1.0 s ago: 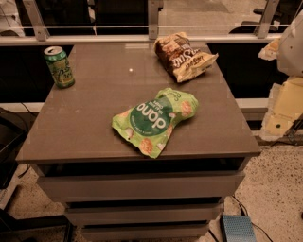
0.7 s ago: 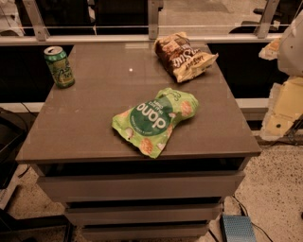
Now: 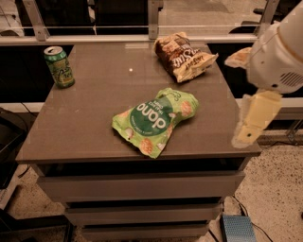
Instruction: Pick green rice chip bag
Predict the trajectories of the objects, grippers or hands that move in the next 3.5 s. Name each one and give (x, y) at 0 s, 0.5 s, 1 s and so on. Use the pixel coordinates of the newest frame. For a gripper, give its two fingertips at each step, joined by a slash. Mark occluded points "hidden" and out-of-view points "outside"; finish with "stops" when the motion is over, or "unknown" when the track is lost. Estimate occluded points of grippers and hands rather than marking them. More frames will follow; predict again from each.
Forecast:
robot gripper: (225, 63)/(235, 146) (184, 67)/(201, 144) (157, 73)/(178, 142) (149, 82)/(170, 140) (148, 90)/(163, 129) (150, 95)/(158, 119) (152, 95)/(157, 114) (153, 95)/(157, 111)

